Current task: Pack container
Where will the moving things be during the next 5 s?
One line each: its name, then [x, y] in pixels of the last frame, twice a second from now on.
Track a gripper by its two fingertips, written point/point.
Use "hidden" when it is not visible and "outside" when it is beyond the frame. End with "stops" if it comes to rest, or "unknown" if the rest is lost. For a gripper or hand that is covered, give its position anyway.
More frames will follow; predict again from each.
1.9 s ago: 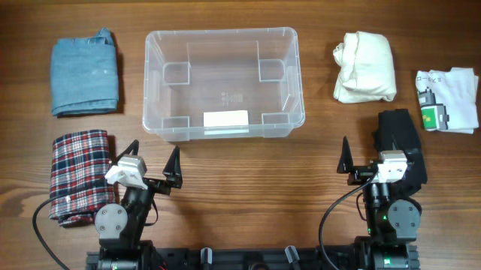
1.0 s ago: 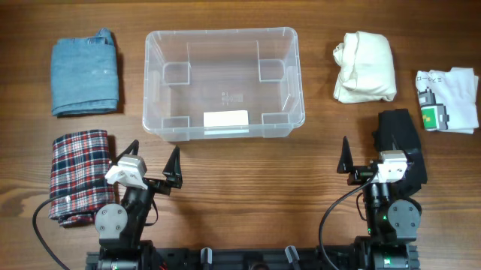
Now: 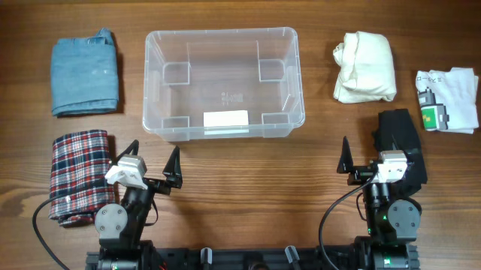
folded cream cloth: [365, 67] [365, 67] [365, 67] [365, 67] [365, 67] [365, 67] [365, 67] [365, 67] [365, 67] [369, 50] [313, 39]
robot's right gripper: [347, 138]/[390, 136] [347, 138]/[390, 136] [354, 131]/[401, 129] [366, 118]/[423, 111] [402, 31]/[454, 20] [411, 12]/[448, 9] [388, 46]/[416, 51] [370, 65]/[395, 70] [372, 65]/[381, 67] [370, 60]/[374, 64] outside

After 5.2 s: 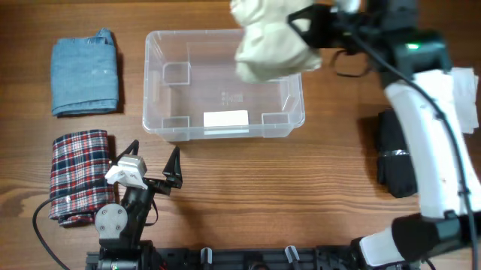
folded cream cloth: [275, 36] [208, 65] [199, 82] [193, 85] [191, 89] [191, 90] [193, 91] [197, 89] [198, 89] [196, 89] [193, 90]
robot's right gripper: [290, 19]/[299, 20] [210, 62]/[219, 63] [205, 74]/[214, 75] [202, 78]/[211, 80] [199, 81]/[207, 82] [195, 84]/[210, 87] [191, 81]/[213, 80] [206, 61]/[227, 58] [235, 66]/[236, 66] [223, 86]/[223, 86] [220, 89]/[220, 89]

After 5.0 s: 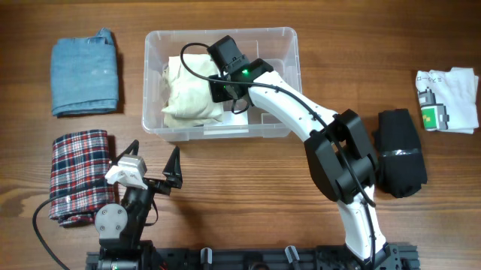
rolled black garment with tape: [401, 153] [401, 153] [401, 153] [401, 153] [401, 153] [401, 153] [394, 139] [381, 111] [364, 75] [300, 55] [256, 56]
robot's right gripper: [220, 89]/[220, 89] [260, 48]/[275, 47] [391, 60]/[419, 64] [377, 114]/[405, 114] [364, 133]/[393, 132] [365, 144]/[398, 143] [375, 123]/[391, 124] [368, 92]/[370, 92] [371, 57]/[373, 58] [296, 18]/[298, 18] [246, 42]/[248, 42]

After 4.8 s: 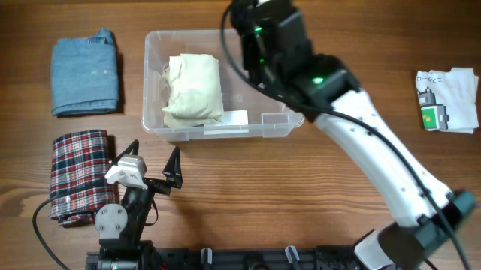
rolled black garment with tape: [262, 43] [249, 75] [245, 81] [245, 83] [244, 86] stops
robot's right gripper: [253, 29]/[255, 29] [241, 54]/[243, 54] [239, 64]/[241, 64] [238, 67]/[240, 67] [228, 72]/[238, 74] [223, 68]/[242, 68] [238, 49]/[238, 49] [229, 67]/[230, 67] [235, 57]/[235, 57] [260, 69]/[260, 69] [261, 80]/[261, 80]

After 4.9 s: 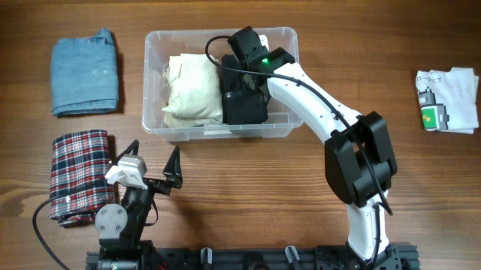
robot's right gripper: [260, 79]/[260, 79] [260, 88]/[261, 88] [255, 87]/[256, 87] [293, 30]/[324, 26] [408, 55]/[450, 50] [408, 85]/[447, 80] [414, 92]/[452, 85] [418, 97]/[454, 91] [417, 105]/[450, 96] [422, 106]/[448, 99] [428, 104]/[435, 103]

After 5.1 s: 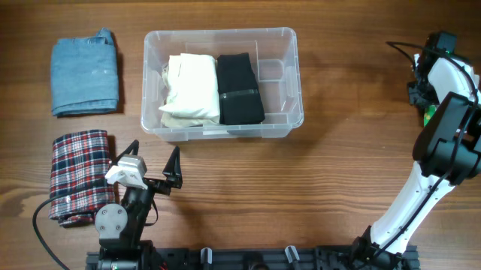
white shirt with green print: [449, 97] [402, 55] [355, 13] [289, 35] [274, 55] [273, 74] [273, 77] [265, 80] [259, 81] stops
robot's right gripper: [431, 104]/[432, 103] [442, 58]/[443, 58] [345, 11]/[346, 11] [285, 36]/[287, 36] [269, 54]/[270, 54] [269, 70]/[271, 70] [272, 76]/[273, 76] [260, 74]/[275, 73] [253, 66]/[253, 66] [243, 80]/[244, 80] [244, 76]/[244, 76]

